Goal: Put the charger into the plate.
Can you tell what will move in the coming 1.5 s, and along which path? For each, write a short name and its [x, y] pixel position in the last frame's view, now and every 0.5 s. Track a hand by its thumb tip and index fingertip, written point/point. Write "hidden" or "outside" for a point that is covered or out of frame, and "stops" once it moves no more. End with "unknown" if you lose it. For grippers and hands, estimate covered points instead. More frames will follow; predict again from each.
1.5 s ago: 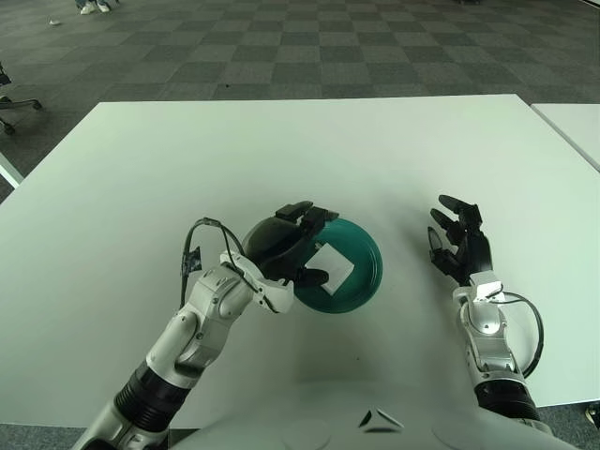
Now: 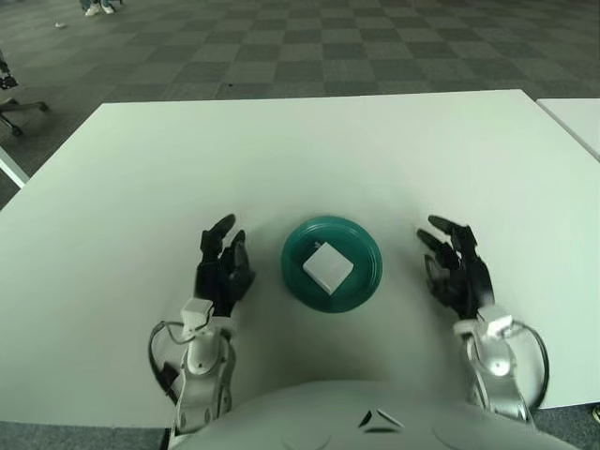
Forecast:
hand on the left: [240, 243]/[233, 215] [221, 252]/[217, 223] [225, 254]/[223, 225] [230, 254]/[229, 226]
hand on the right: [426, 255]/[428, 217] [420, 266]/[420, 230] [412, 270]/[408, 233] [412, 269]/[409, 233]

